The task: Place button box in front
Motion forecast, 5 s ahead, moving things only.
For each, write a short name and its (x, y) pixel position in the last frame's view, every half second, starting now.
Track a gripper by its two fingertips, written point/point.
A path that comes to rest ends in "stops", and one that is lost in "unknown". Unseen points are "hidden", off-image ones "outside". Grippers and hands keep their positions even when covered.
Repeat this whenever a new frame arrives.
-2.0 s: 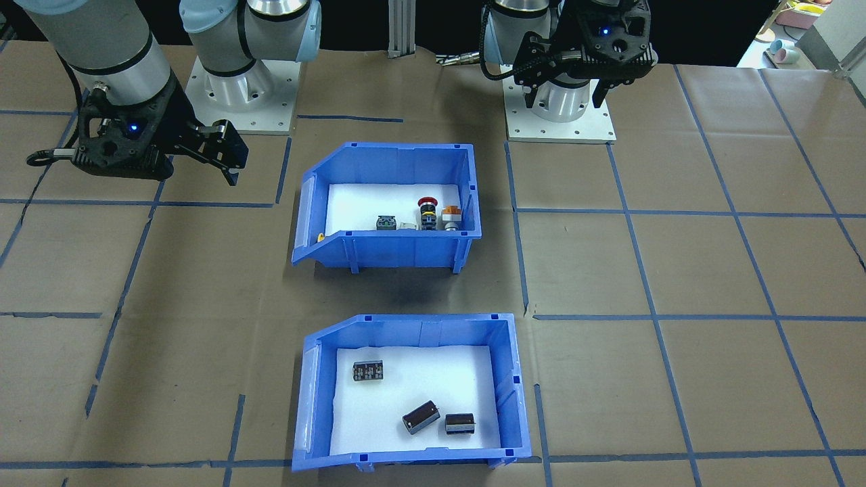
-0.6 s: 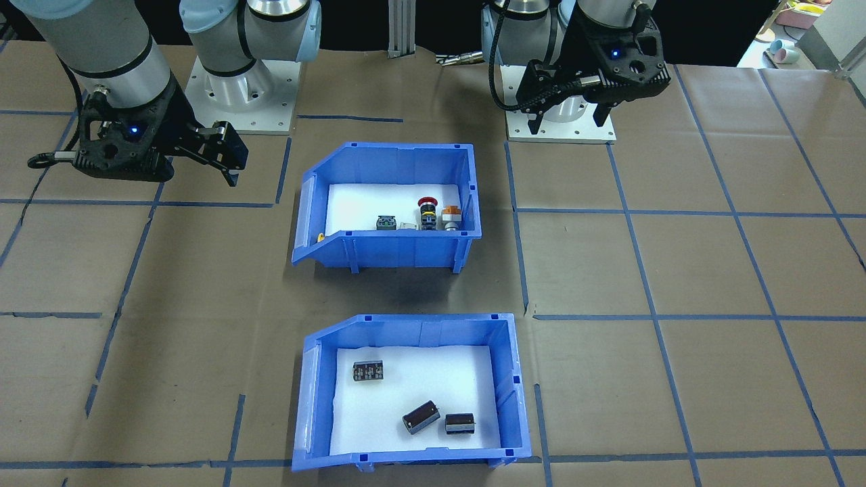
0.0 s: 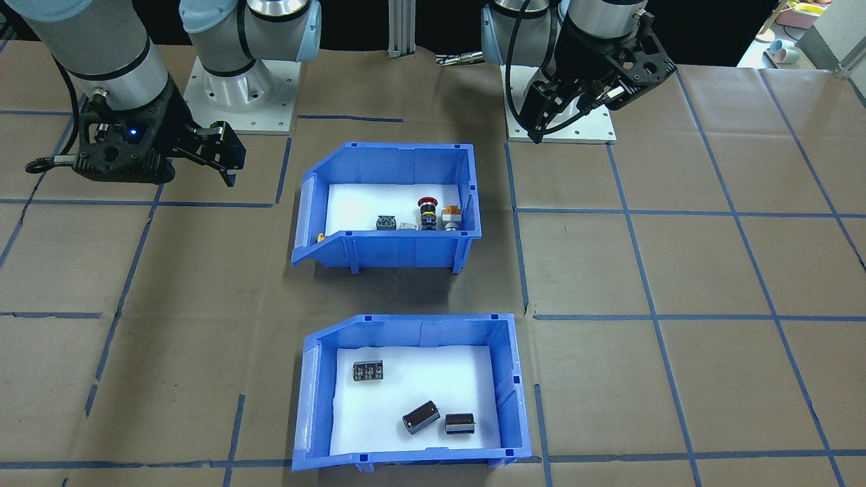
blue bin with push buttons: (388, 207) (388, 207) (388, 207) (388, 207) (388, 207) (388, 207) (388, 207) (388, 207) (406, 206) (430, 206) (464, 212)
blue bin with black capacitors: (411, 391) (411, 391) (411, 391) (411, 391) (411, 391) (411, 391) (411, 391) (411, 391) (414, 397) (417, 406) (295, 429)
robot's left gripper: (580, 112)/(536, 139) (532, 88)/(513, 126) (480, 84)/(475, 121) (449, 101)/(446, 139) (424, 126)/(424, 165) (418, 134)/(417, 171) (411, 155)/(410, 167) (408, 163)/(408, 163) (421, 170)/(421, 170) (460, 160)/(460, 160) (484, 154)/(484, 154)
robot's right gripper: (230, 182)/(163, 180) (223, 198)/(154, 209) (221, 233)/(154, 264) (243, 250)/(198, 304) (307, 271)/(284, 330) (376, 303)/(369, 362) (434, 313)/(438, 369) (433, 325)/(435, 344) (429, 335)/(429, 338) (422, 345)/(422, 348) (339, 369)/(339, 372)

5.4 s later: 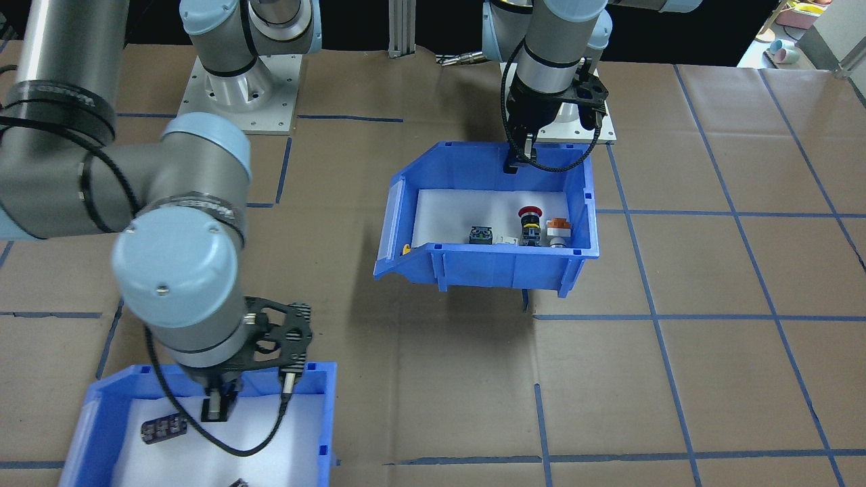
blue bin with push buttons: (490, 216) (486, 280) (448, 325) (410, 370) (400, 379) stops
blue bin with black capacitors: (200, 448) (114, 414) (106, 354) (99, 293) (112, 266) (130, 246) (172, 230) (241, 219) (311, 207) (335, 210) (353, 215)
robot's left gripper: (510, 172)/(510, 172) (506, 233)/(506, 234) (450, 308)/(451, 310) (425, 316)/(425, 323) (418, 293)/(421, 343) (422, 279)/(417, 330) (474, 219)/(442, 266) (558, 164)/(498, 186) (601, 148)/(530, 143) (602, 146)/(534, 140) (610, 146)/(542, 141)
robot's right gripper: (237, 381)/(236, 385) (137, 344)/(137, 347) (104, 271)/(103, 275) (109, 226)/(107, 229) (125, 206)/(124, 209) (149, 188)/(147, 191) (184, 171)/(183, 174) (257, 158)/(257, 161) (332, 157)/(331, 160) (372, 168)/(372, 172) (376, 150)/(373, 184)

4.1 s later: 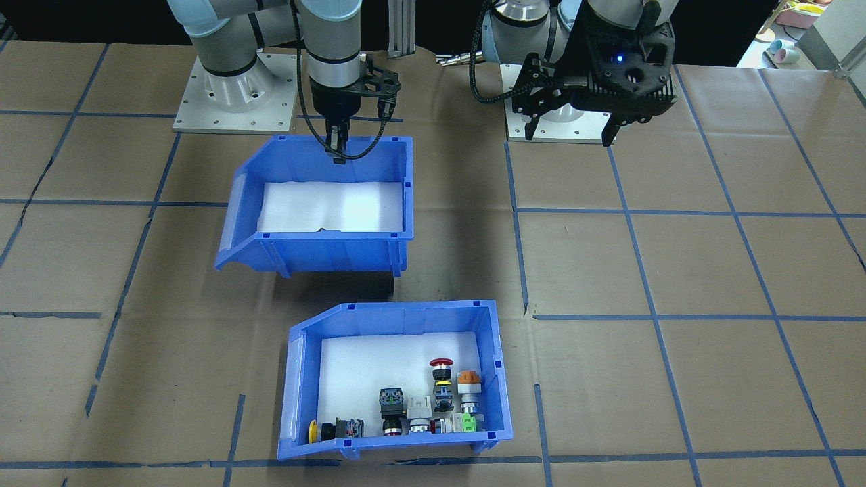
blue bin with black capacitors: (321, 206) (338, 211) (355, 216) stops
robot's right gripper: (341, 159)/(341, 162) (374, 168)/(373, 174) (376, 149)/(372, 183) (368, 133)/(362, 166) (324, 132)/(302, 166) (282, 158)/(228, 185) (253, 194)/(182, 206) (221, 200)/(152, 198) (212, 200)/(146, 190) stops

